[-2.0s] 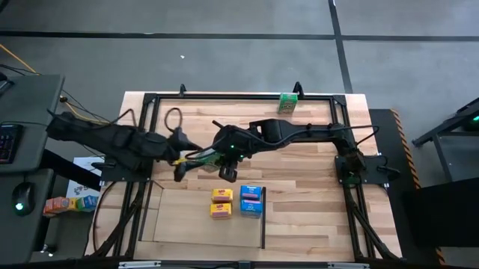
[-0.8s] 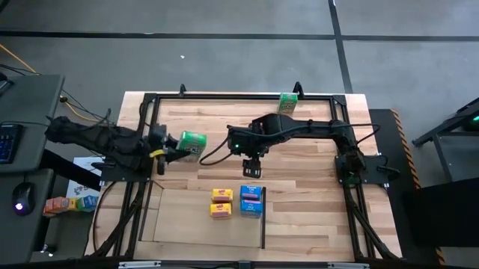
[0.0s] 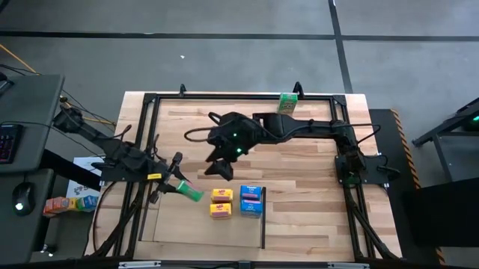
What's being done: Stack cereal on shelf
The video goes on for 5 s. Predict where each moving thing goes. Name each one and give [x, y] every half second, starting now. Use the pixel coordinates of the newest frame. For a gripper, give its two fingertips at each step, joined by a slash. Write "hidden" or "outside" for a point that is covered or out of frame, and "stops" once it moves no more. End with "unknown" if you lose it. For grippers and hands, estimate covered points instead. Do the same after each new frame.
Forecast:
green cereal box: [189, 191] [189, 194] [193, 197] [197, 199] [197, 197] [192, 193] stops
robot's left gripper: [191, 187]/[187, 193] [191, 189]/[187, 195] [198, 186]/[194, 192] [197, 195]/[193, 200] [199, 194]/[193, 202] [202, 191]/[192, 202] [197, 196]/[185, 207] [196, 192]/[184, 204] [195, 182]/[182, 194] [199, 167]/[199, 167] [192, 178]/[192, 178]

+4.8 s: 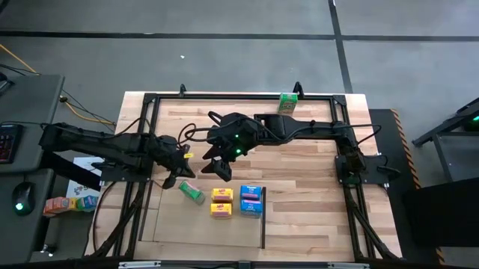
green cereal box: [287, 104] [287, 104] [287, 104] [287, 104] [287, 104] [287, 104] [287, 104] [287, 104] [285, 104] [281, 104] [276, 105]
robot's left gripper: [194, 177]/[194, 177] [190, 182]/[190, 182] [188, 190]/[188, 190] [192, 177]/[192, 177] [202, 153]/[202, 153] [204, 145]/[204, 145] [205, 135]/[205, 135] [204, 132]/[204, 134] [204, 127]/[204, 129] [203, 126]/[204, 127] [203, 120]/[204, 122]
robot's right gripper: [201, 171]/[204, 159] [204, 174]/[205, 163] [207, 175]/[208, 163] [215, 169]/[216, 157] [257, 153]/[261, 139] [289, 125]/[299, 119] [292, 106]/[301, 100] [286, 101]/[293, 91] [289, 105]/[294, 94] [288, 108]/[292, 100] [284, 107]/[286, 104]

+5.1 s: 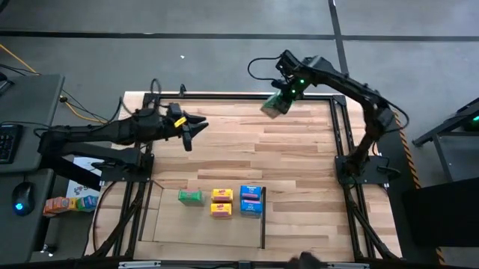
green cereal box: [275, 105] [249, 131] [242, 143] [240, 151] [234, 156] [212, 148] [194, 141] [194, 143] [198, 146] [202, 149] [206, 152]
robot's left gripper: [205, 119]/[207, 123] [231, 124]/[232, 136] [239, 140]/[240, 154] [240, 152]/[241, 167] [236, 155]/[236, 161] [210, 138]/[210, 144] [194, 142]/[193, 147] [194, 143]/[193, 148] [199, 148]/[198, 154] [200, 149]/[200, 156] [195, 144]/[194, 156]
robot's right gripper: [278, 107]/[281, 104] [253, 132]/[255, 127] [251, 151]/[252, 147] [243, 160]/[243, 155] [245, 161]/[246, 152] [244, 151]/[247, 138] [224, 162]/[226, 150] [211, 155]/[213, 143] [201, 152]/[205, 140] [201, 153]/[203, 145] [211, 146]/[212, 142]

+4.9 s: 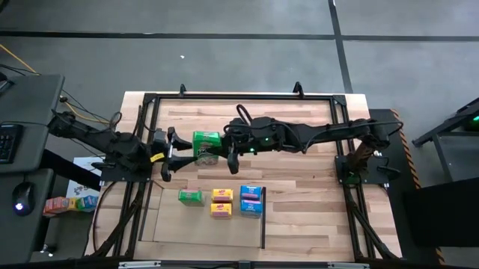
green cereal box: [207, 148] [205, 170] [183, 197] [177, 211] [181, 214] [184, 214] [191, 216] [196, 217] stops
robot's left gripper: [198, 147]/[197, 158] [166, 110]/[167, 123] [164, 105]/[167, 117] stops
robot's right gripper: [207, 149]/[208, 144] [206, 167]/[207, 162] [184, 199]/[186, 193] [178, 213]/[180, 206] [184, 219]/[185, 212] [187, 219]/[189, 213] [187, 220]/[190, 208] [181, 221]/[184, 208] [202, 226]/[202, 220] [208, 225]/[208, 225] [207, 220]/[207, 220]

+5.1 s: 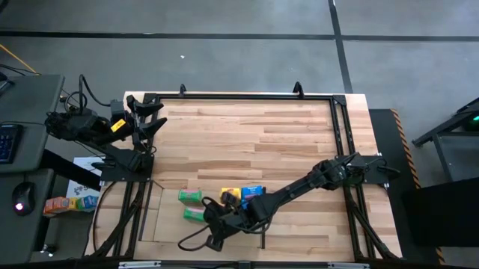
robot's right gripper: [206, 220]/[206, 220] [202, 218]/[202, 218] [199, 214]/[199, 214] [210, 208]/[210, 208] [236, 198]/[236, 198] [241, 193]/[241, 193] [240, 194]/[240, 194] [238, 194]/[238, 194] [232, 196]/[232, 196] [230, 196]/[230, 196] [234, 188]/[234, 188]

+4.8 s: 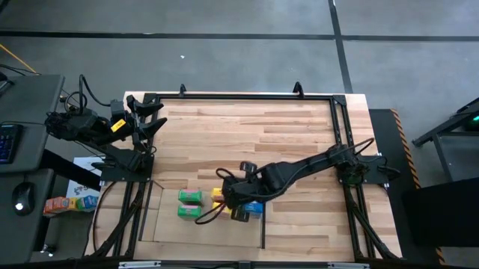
robot's left gripper: [164, 106]/[168, 118] [171, 124]/[170, 134] [181, 154]/[181, 154] [185, 155]/[185, 155] [184, 145]/[184, 145] [184, 145]/[184, 145] [184, 145]/[184, 145] [186, 146]/[186, 146] stops
robot's right gripper: [233, 193]/[233, 193] [246, 184]/[246, 184] [252, 156]/[252, 156] [271, 142]/[271, 142] [297, 134]/[297, 134] [290, 131]/[290, 131] [297, 134]/[297, 134] [298, 137]/[298, 137] [305, 137]/[305, 137] [300, 145]/[300, 145] [299, 151]/[299, 151]

